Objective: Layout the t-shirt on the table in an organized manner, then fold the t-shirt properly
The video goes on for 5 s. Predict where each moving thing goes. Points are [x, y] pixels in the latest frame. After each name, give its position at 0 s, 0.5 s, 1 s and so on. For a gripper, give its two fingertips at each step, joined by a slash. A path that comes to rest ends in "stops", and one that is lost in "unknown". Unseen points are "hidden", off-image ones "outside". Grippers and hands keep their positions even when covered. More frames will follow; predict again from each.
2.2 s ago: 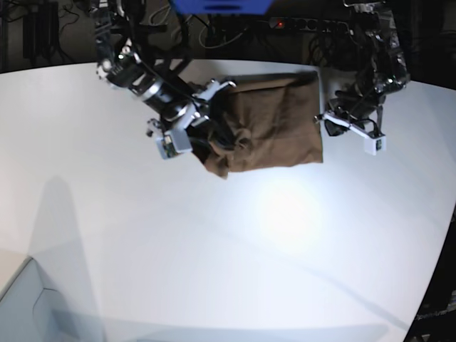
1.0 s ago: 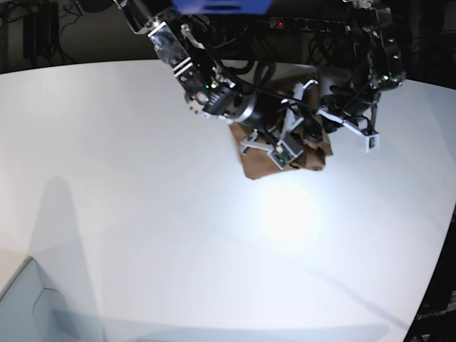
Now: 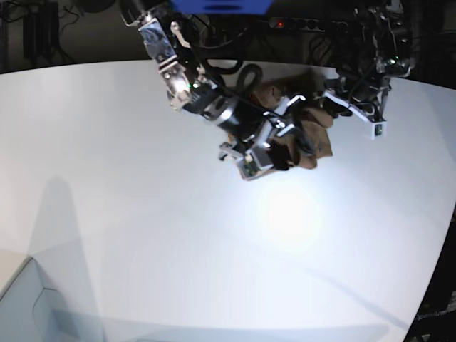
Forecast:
robot's left gripper: [339, 114]/[326, 115] [380, 118]/[367, 121] [396, 117]/[383, 120] [395, 115]/[382, 119] [394, 116]/[382, 119] [395, 114]/[383, 117] [395, 108]/[382, 111] [392, 99]/[380, 102] [375, 74]/[361, 71] [311, 89]/[297, 81] [261, 124]/[253, 118]
robot's right gripper: [309, 152]/[287, 166] [269, 130]/[252, 139] [245, 116]/[239, 118] [263, 101]/[258, 103] [270, 100]/[265, 102] [316, 75]/[313, 81] [278, 128]/[273, 132] [330, 125]/[326, 130] [347, 163]/[343, 168] [221, 184]/[215, 186] [186, 164]/[181, 166]

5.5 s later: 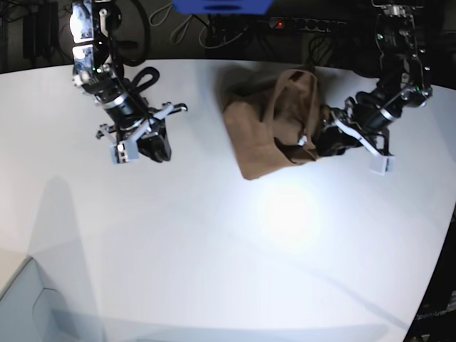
brown t-shirt: [276, 124] [276, 124] [276, 124] [276, 124] [279, 124] [284, 125] [284, 125] [284, 124] [273, 130] [261, 137] [256, 134]
robot's left gripper: [326, 154]/[319, 154] [375, 166]/[368, 168] [307, 168]/[302, 169] [277, 138]/[269, 136] [347, 151]/[339, 151] [360, 181]/[352, 183] [398, 140]/[389, 148] [358, 116]/[342, 127] [311, 120]/[291, 129] [284, 128]/[277, 130] [286, 135]/[282, 135]
robot's right gripper: [168, 156]/[162, 157] [162, 153]/[157, 154] [163, 153]/[158, 154] [162, 152]/[157, 153] [162, 149]/[157, 150] [162, 140]/[157, 141] [156, 143]/[151, 144] stops

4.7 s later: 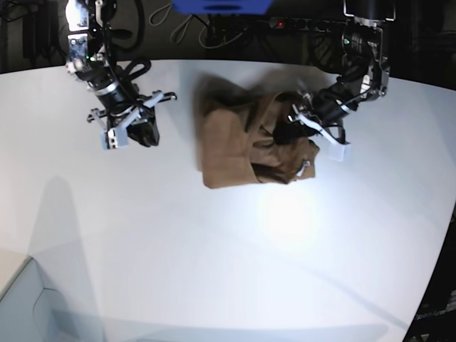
brown t-shirt: [256, 140] [253, 140] [216, 162] [191, 150] [181, 148] stops
robot's left gripper: [281, 131]/[278, 131] [279, 149]/[275, 147] [232, 188]/[229, 183] [180, 165]/[181, 160] [177, 189]/[180, 161] [206, 242]/[199, 212] [367, 225]/[345, 207] [398, 186]/[374, 170] [396, 171]/[371, 155] [395, 153]/[371, 144] [383, 80]/[383, 80]
robot's right gripper: [157, 141]/[152, 142] [147, 141]/[142, 142] [81, 132]/[76, 131] [64, 119]/[59, 118] [70, 121]/[66, 120] [92, 144]/[87, 143] [196, 154]/[190, 155] [209, 139]/[204, 140] [172, 165]/[166, 166] [150, 153]/[145, 153] [89, 116]/[84, 115]

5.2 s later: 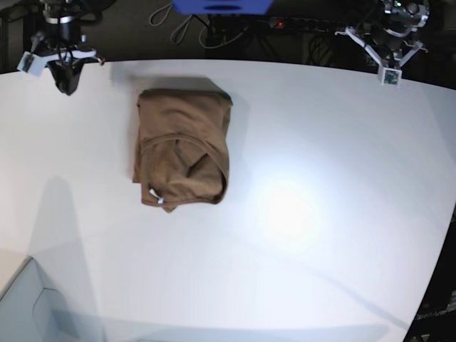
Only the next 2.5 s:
robot's left gripper: [369, 60]/[369, 60] [336, 26]/[335, 25] [310, 14]/[310, 14] [314, 33]/[314, 33] [312, 45]/[312, 45] [306, 44]/[306, 44]
robot's right gripper: [70, 89]/[66, 87] [77, 28]/[74, 25] [107, 24]/[104, 22] [118, 19]/[114, 18] [129, 22]/[126, 21] [139, 28]/[135, 28]

